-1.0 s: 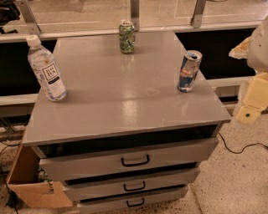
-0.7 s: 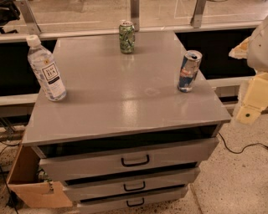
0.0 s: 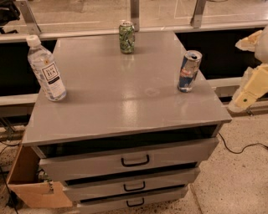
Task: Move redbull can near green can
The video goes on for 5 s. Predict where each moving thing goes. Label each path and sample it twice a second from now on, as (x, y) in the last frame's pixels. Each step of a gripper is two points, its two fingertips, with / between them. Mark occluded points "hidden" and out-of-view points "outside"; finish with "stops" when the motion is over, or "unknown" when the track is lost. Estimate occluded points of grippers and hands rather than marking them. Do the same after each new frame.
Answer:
blue and silver Red Bull can: (189, 71) (189, 71) (189, 71) (189, 71) (189, 71) (189, 71) (193, 66) (200, 58) (205, 47) (187, 43) (167, 37)
robot gripper with yellow fingers: (231, 108)/(237, 45) (218, 95)/(230, 41) (206, 87)/(221, 41) (198, 83)/(214, 44) (188, 82)/(202, 48) (178, 79)/(187, 56) (180, 70)/(186, 56) (186, 60)/(190, 49) (192, 47)/(195, 38) (176, 43)/(179, 34) (157, 36)/(161, 29)

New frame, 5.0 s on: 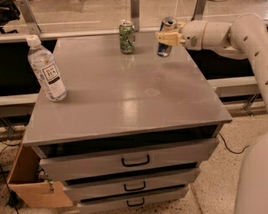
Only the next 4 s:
blue and silver Red Bull can: (167, 37) (154, 34) (144, 35) (140, 36) (136, 36) (137, 39) stops
robot gripper with yellow fingers: (157, 36)/(161, 29) (145, 33)/(148, 26) (135, 33)/(139, 27) (131, 33)/(135, 27) (126, 34)/(131, 28) (123, 39)/(133, 26) (122, 42)/(138, 24) (132, 41)/(151, 22) (152, 40)/(174, 18)

